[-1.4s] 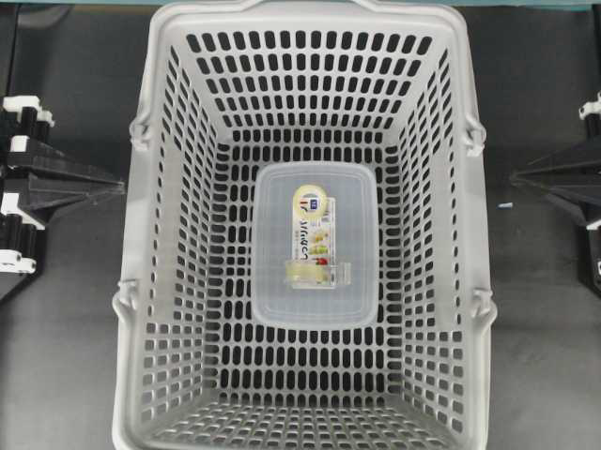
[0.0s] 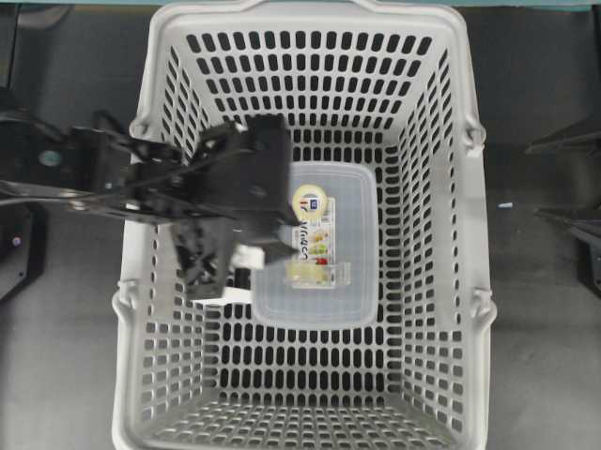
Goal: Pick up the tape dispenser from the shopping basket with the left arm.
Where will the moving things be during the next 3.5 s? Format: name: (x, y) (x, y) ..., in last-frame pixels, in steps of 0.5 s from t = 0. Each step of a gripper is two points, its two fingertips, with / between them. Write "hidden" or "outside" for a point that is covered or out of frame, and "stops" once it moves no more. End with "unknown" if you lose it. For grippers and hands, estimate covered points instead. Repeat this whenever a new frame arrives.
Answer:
clear tape dispenser: (317, 273) (317, 273) (317, 273) (324, 258) (317, 237) stops
left gripper: (298, 222)/(296, 252) (309, 226)/(312, 292) (306, 246)/(306, 296) (309, 246)/(310, 272) (298, 223)/(300, 252) stops

